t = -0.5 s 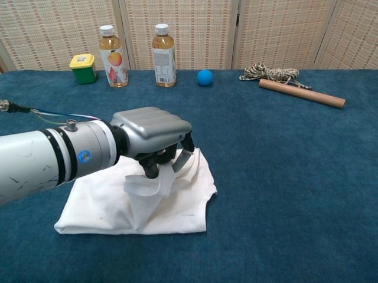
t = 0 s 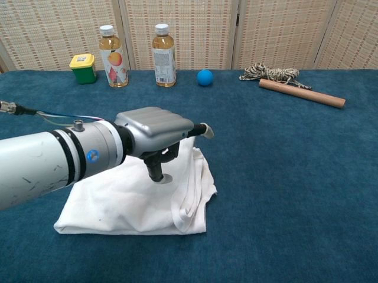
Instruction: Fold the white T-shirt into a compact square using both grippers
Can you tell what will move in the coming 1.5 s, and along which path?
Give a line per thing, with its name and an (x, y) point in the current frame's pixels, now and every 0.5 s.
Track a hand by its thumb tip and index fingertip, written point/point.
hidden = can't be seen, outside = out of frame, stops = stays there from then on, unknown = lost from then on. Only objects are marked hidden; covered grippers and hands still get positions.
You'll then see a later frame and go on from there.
silver robot hand: (171, 178)/(212, 137) (168, 168)/(207, 120) (126, 152)/(158, 99) (27, 121)/(46, 83)

